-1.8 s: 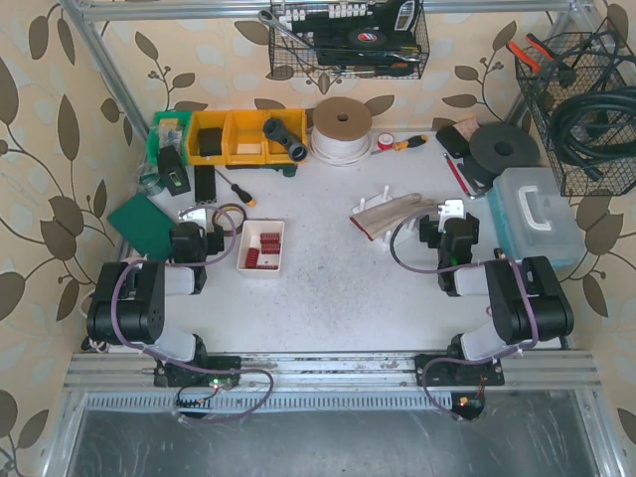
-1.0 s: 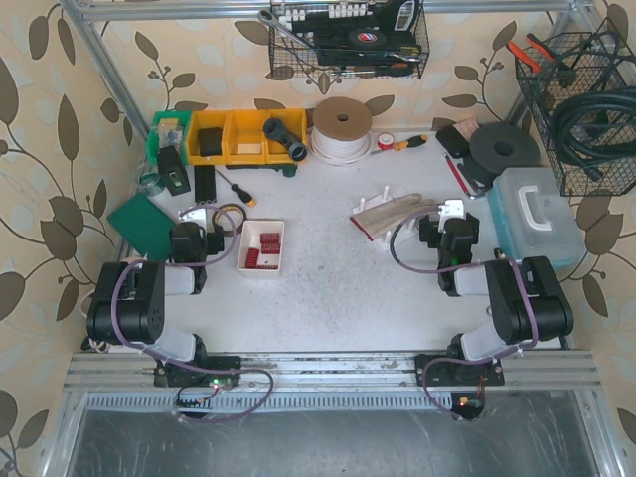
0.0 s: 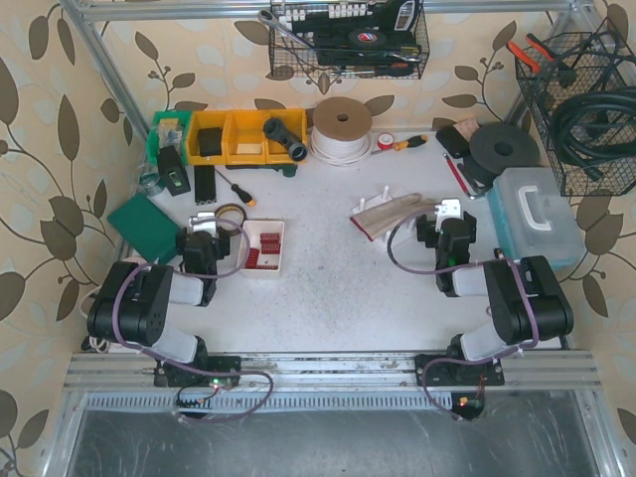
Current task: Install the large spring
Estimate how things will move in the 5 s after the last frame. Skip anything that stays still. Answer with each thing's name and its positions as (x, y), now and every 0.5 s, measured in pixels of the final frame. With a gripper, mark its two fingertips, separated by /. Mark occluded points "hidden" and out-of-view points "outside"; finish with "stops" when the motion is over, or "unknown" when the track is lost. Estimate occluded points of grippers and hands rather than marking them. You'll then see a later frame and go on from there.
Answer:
beige work glove: (396, 214) (396, 214) (396, 214) (396, 214) (396, 214) (396, 214) (396, 214) (395, 214) (395, 210) (399, 191) (408, 162)
robot's left gripper: (187, 229)/(219, 228) (174, 204)/(209, 201) (172, 203)/(208, 194) (236, 243)/(269, 239) (256, 237)/(289, 235) (261, 238)/(292, 237) (260, 238)/(290, 237) (258, 238)/(287, 237) (249, 240)/(277, 237) stops
robot's right gripper: (426, 215)/(463, 214) (438, 202)/(480, 203) (461, 197)/(497, 213) (429, 223)/(463, 240) (412, 229)/(441, 251) (410, 224)/(434, 246) (407, 210)/(426, 233) (392, 212)/(408, 229) (392, 217)/(394, 219) (397, 181)/(399, 182) (404, 163)/(406, 164)

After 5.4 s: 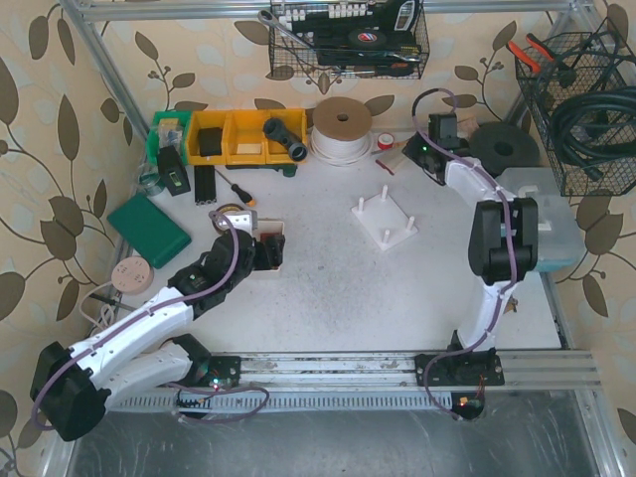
beige work glove: (416, 152) (411, 159) (411, 164) stops
white four-peg plate: (384, 221) (384, 221) (384, 221) (384, 221) (384, 221) (384, 221) (383, 221) (379, 232) (368, 243) (362, 245) (361, 245)
robot's right gripper: (412, 148)/(414, 150) (397, 149)/(414, 163) (392, 156)/(414, 174) (386, 199)/(413, 204) (384, 226)/(402, 226) (376, 231)/(392, 229) (381, 235)/(387, 234) (371, 243)/(375, 243) (355, 256)/(359, 257) (338, 255)/(355, 261) (344, 230)/(364, 234)

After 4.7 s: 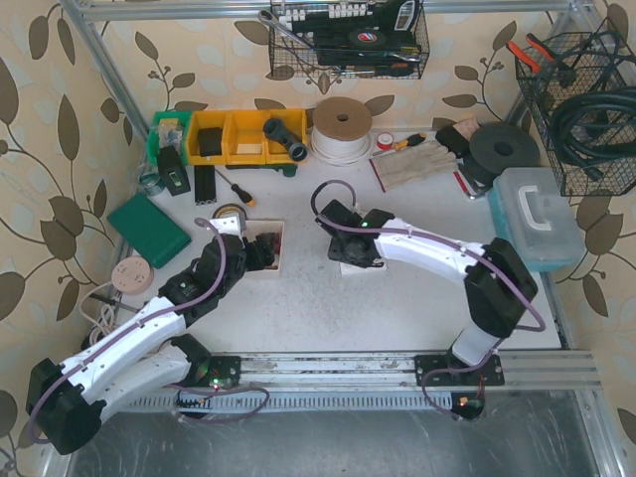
robot's left gripper: (246, 239)/(273, 235) (246, 243)/(274, 238) (234, 241)/(269, 235) (224, 241)/(255, 230) (253, 243)/(274, 239) (263, 243)/(280, 240) (258, 248)/(275, 244) (260, 246)/(276, 243) (261, 247)/(270, 245) (258, 239)/(272, 237) (227, 233)/(240, 226)
robot's right gripper: (337, 251)/(356, 256) (350, 237)/(385, 240) (354, 233)/(392, 234) (350, 231)/(387, 231) (348, 235)/(382, 234) (350, 234)/(384, 234) (349, 233)/(382, 233) (348, 233)/(382, 233) (348, 232)/(381, 232) (346, 232)/(379, 232) (305, 222)/(329, 213)

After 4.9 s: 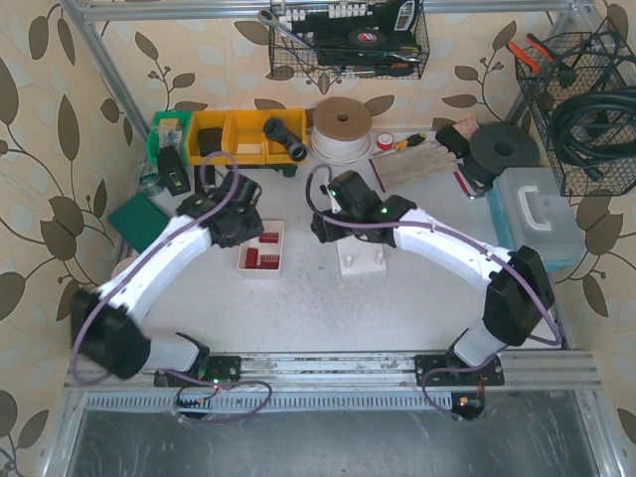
white plastic tray: (261, 247) (261, 247) (261, 247) (270, 249) (271, 249) (272, 249) (275, 248) stops
red spring: (269, 237) (269, 237) hidden hidden hidden hidden hidden hidden (290, 236) hidden hidden
red spring: (251, 258) (251, 258) (251, 258) (262, 256) (262, 257) (262, 257) (264, 254) stops
robot's left gripper: (241, 233)/(255, 227) (212, 253)/(221, 244) (234, 241)/(240, 234) (249, 240)/(255, 234) (224, 254)/(230, 247) (212, 261)/(218, 254) (211, 263)/(217, 256) (211, 262)/(217, 255) (214, 261)/(220, 254) (229, 249)/(235, 241) (271, 232)/(284, 221)
robot's right gripper: (313, 227)/(337, 220) (279, 254)/(295, 237) (272, 255)/(283, 239) (275, 253)/(284, 238) (276, 258)/(285, 243) (275, 266)/(284, 250) (277, 263)/(286, 248) (283, 253)/(288, 246) (279, 238)/(286, 231) (278, 202)/(287, 198) (331, 177)/(338, 180)

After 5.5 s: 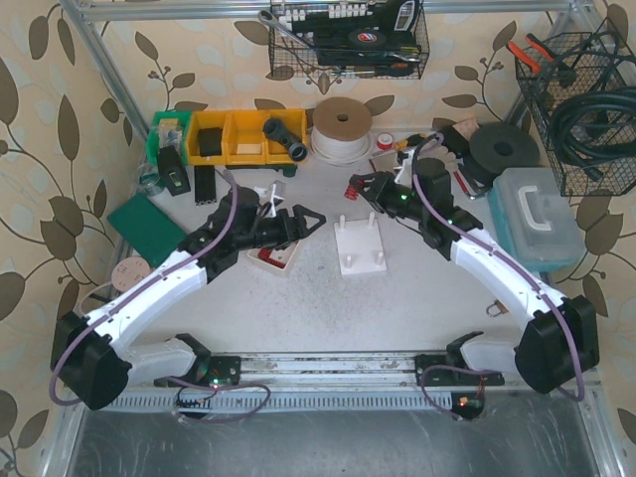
large red spring: (353, 191) (362, 190) (371, 188) (380, 186) (383, 186) (383, 188) (382, 190) (384, 193) (380, 195) stops
robot's left gripper: (304, 229)/(324, 219) (315, 212)/(334, 203) (322, 206)/(339, 196) (341, 209)/(356, 199) (355, 197)/(368, 185) (370, 197)/(383, 186) (367, 204)/(381, 196) (369, 198)/(383, 191) (373, 197)/(386, 191) (367, 203)/(382, 199) (365, 198)/(378, 195)
robot's right gripper: (353, 180)/(358, 185) (361, 172)/(364, 177) (376, 169)/(377, 175) (386, 176)/(387, 183) (390, 177)/(390, 185) (391, 177)/(391, 185) (389, 178)/(387, 186) (392, 185)/(391, 194) (387, 185)/(385, 195) stops

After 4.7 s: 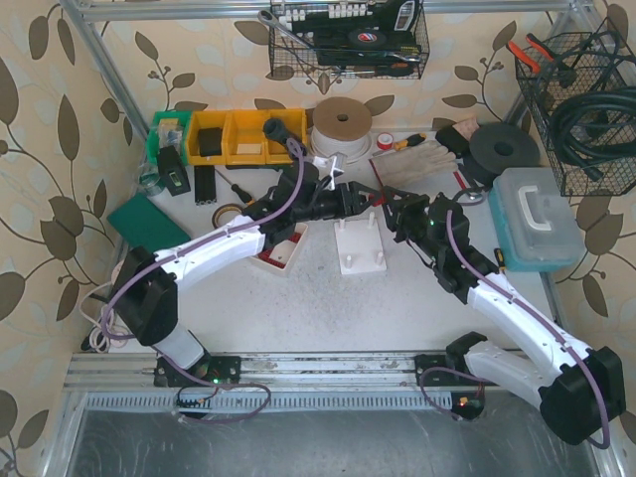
large red spring: (377, 198) (377, 198) (372, 199) (370, 200) (369, 201) (366, 203) (361, 205) (356, 206) (360, 205) (363, 199) (363, 198)
robot's left gripper: (365, 199)/(379, 195) (365, 199)/(378, 196) (369, 201)/(382, 199) (370, 203)/(378, 202) (367, 205)/(380, 204) (369, 207)/(376, 206) (364, 212)/(372, 211) (346, 210)/(351, 208) (351, 214)/(354, 211) (355, 205)/(357, 202) (355, 205)/(357, 202)
robot's right gripper: (385, 189)/(383, 199) (385, 189)/(384, 199) (382, 189)/(381, 199) (381, 190)/(380, 200) (380, 191)/(379, 201) (377, 193)/(376, 202) (378, 181)/(376, 214) (363, 196)/(372, 212) (364, 191)/(365, 200) stops

